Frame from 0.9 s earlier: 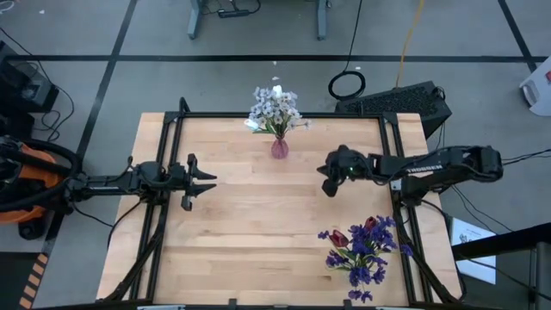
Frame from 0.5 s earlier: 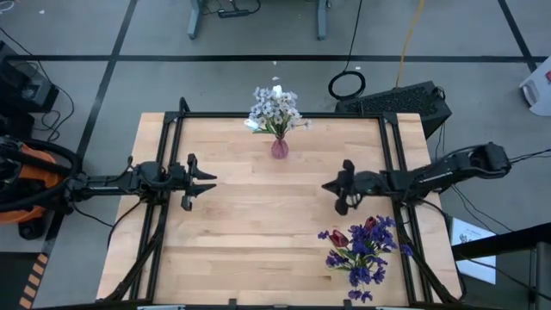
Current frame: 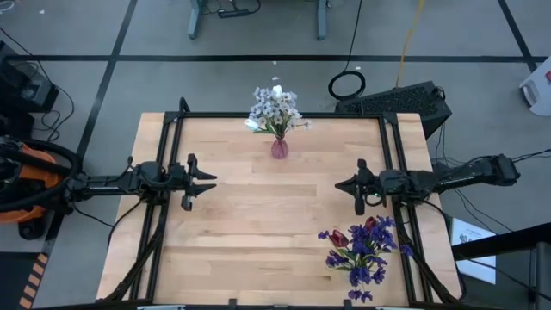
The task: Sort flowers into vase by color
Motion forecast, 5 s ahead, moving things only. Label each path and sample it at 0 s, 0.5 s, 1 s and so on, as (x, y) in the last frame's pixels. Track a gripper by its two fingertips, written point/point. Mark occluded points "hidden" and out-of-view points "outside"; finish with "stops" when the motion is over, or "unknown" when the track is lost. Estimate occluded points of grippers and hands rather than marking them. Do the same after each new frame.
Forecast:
robot's right gripper: (334, 186)/(334, 186) (342, 184)/(342, 184) (348, 180)/(348, 180) (345, 184)/(345, 184) stops

